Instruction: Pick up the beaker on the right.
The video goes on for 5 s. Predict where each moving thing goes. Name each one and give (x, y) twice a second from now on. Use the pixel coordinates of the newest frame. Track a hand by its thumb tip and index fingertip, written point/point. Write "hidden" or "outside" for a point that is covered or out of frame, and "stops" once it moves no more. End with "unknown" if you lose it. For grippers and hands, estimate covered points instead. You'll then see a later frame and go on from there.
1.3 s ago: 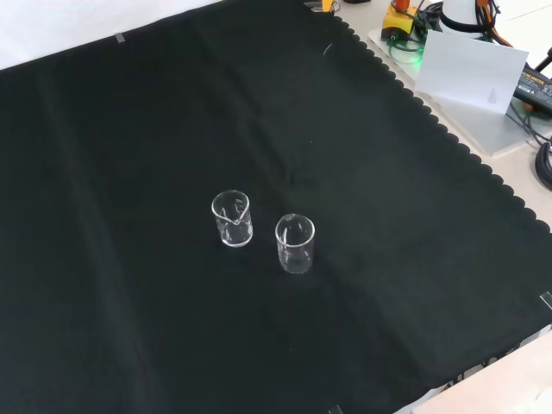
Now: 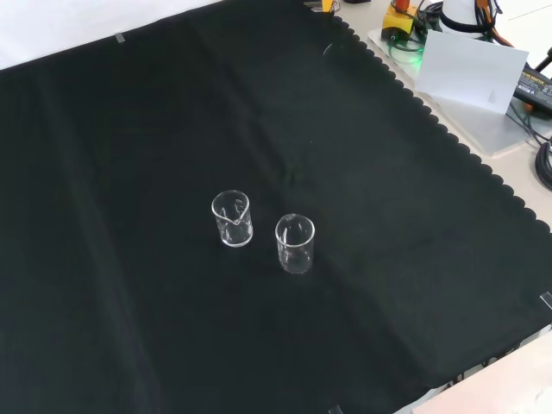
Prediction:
white robot hand: outside outside outside (242, 100)/(181, 90) (234, 141)/(171, 139) (235, 171)/(171, 177) (248, 184)/(186, 199) (254, 195)/(192, 210) (257, 206)/(197, 218) (257, 211)/(199, 224) (257, 214)/(201, 229)

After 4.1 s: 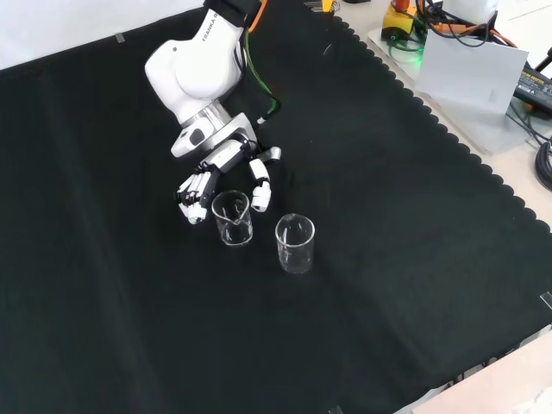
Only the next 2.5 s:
white robot hand: (258, 209)/(198, 220) (257, 212)/(200, 225) (257, 215)/(202, 230) (256, 217)/(204, 235) (254, 220)/(209, 236) (254, 213)/(212, 224)

